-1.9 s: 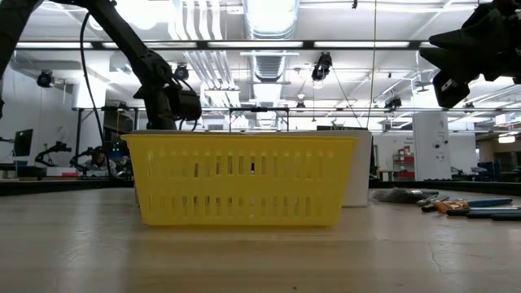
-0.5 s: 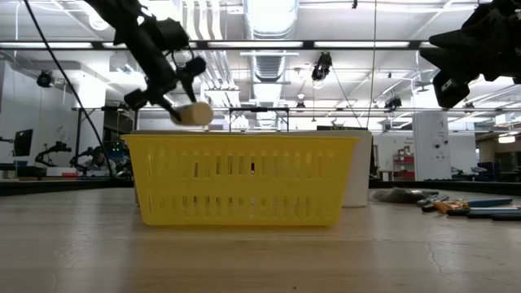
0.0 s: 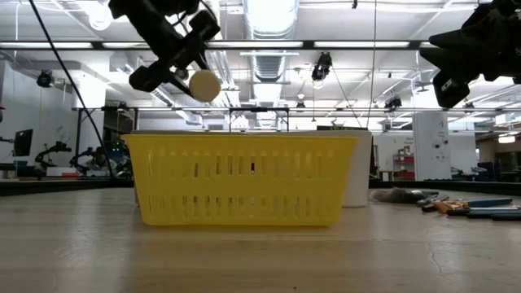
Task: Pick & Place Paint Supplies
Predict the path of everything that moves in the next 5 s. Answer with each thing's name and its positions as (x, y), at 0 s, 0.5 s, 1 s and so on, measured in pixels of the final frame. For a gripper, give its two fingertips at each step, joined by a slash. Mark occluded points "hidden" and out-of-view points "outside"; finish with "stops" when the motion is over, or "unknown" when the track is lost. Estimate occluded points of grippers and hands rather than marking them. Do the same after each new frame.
tan cylindrical container: (204, 85) (201, 80) (194, 133) hidden hidden hidden hidden hidden hidden hidden hidden
robot's left gripper: (195, 95)/(210, 81) (191, 91)/(210, 76) (185, 140)/(209, 130) (184, 158)/(210, 149) (179, 159)/(218, 146) (178, 158)/(219, 143) (188, 101)/(221, 79) (135, 94)/(175, 78) (89, 84)/(139, 70) (153, 38)/(170, 9) (154, 0)/outside

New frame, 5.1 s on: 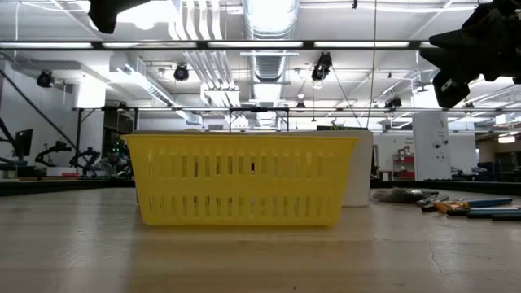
robot's left gripper: outside outside (124, 49)/(94, 23) (123, 85)/(93, 67) (117, 106)/(86, 94) stops
robot's right gripper: (430, 42)/(422, 52) (430, 42)/(422, 52) (430, 42)/(422, 53) (430, 42)/(422, 52) (430, 42)/(422, 52) (430, 42)/(422, 52) (430, 42)/(422, 52) (424, 22)/(417, 33) (412, 55)/(409, 64) (397, 67)/(394, 69) (388, 105)/(382, 108)

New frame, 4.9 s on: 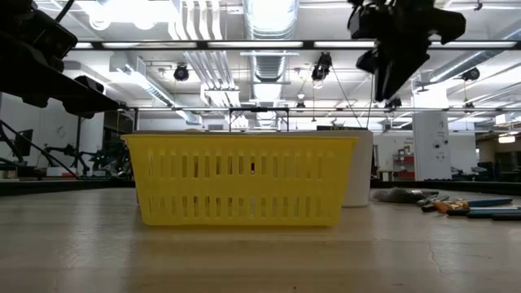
large fluffy brush: (405, 195) (405, 195) (405, 195) (405, 195) (405, 195) (408, 195) (411, 194) (400, 152) (377, 119) (344, 115) (324, 112)
robot's right gripper: (386, 98)/(380, 100) (407, 122)/(394, 126) (423, 167)/(407, 167) (426, 189)/(409, 187) (429, 204)/(413, 202) (421, 199)/(413, 198) (421, 200)/(416, 199) (415, 170)/(411, 169) (372, 95)/(372, 99) (341, 104)/(344, 108) (309, 123)/(314, 127)

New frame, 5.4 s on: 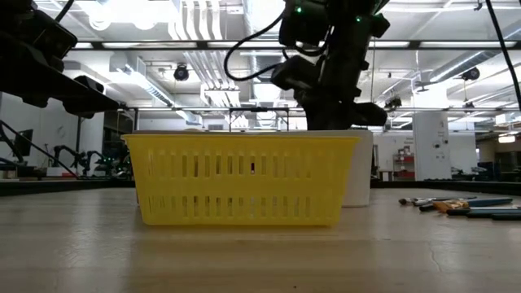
robot's right gripper: (313, 151)/(319, 153) (312, 154)/(324, 159) (304, 134)/(316, 141) (326, 93)/(328, 100) (399, 93)/(388, 98) (422, 148)/(408, 149) (433, 163)/(418, 165) (434, 187)/(419, 187) (443, 189)/(426, 189) (439, 200)/(424, 198) (436, 200)/(423, 197)

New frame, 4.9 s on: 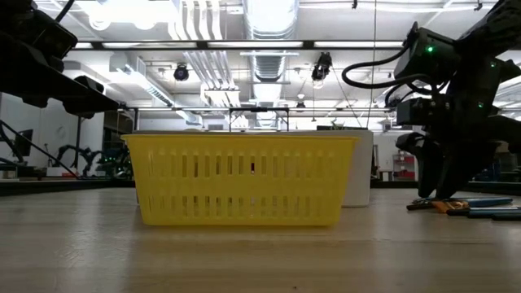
thin dark paintbrush: (435, 199) (429, 199) (422, 198) (405, 147) (383, 107) (346, 110) (324, 112) hidden hidden hidden hidden
robot's right gripper: (437, 200)/(422, 197) (427, 198)/(426, 198) (426, 198)/(425, 198) (413, 167)/(413, 167) (383, 99)/(383, 100) (351, 101)/(352, 102) (320, 132)/(321, 133) (316, 171)/(317, 172) (313, 169)/(321, 172) (302, 147)/(309, 150) (313, 83)/(315, 87)

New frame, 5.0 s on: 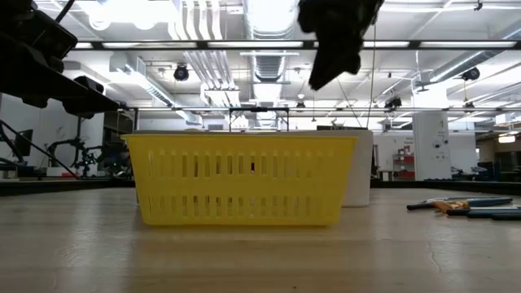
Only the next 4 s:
thin blue paintbrush: (452, 200) (452, 200) (452, 200) (452, 200) (452, 200) (450, 200) (448, 200) (442, 193) (433, 182)
robot's right gripper: (313, 83)/(315, 87) (379, 74)/(376, 77) (428, 124)/(422, 126) (447, 167)/(438, 168) (456, 181)/(446, 182) (452, 202)/(443, 201) (446, 205)/(439, 204) (440, 204)/(439, 204) (433, 193)/(432, 192)

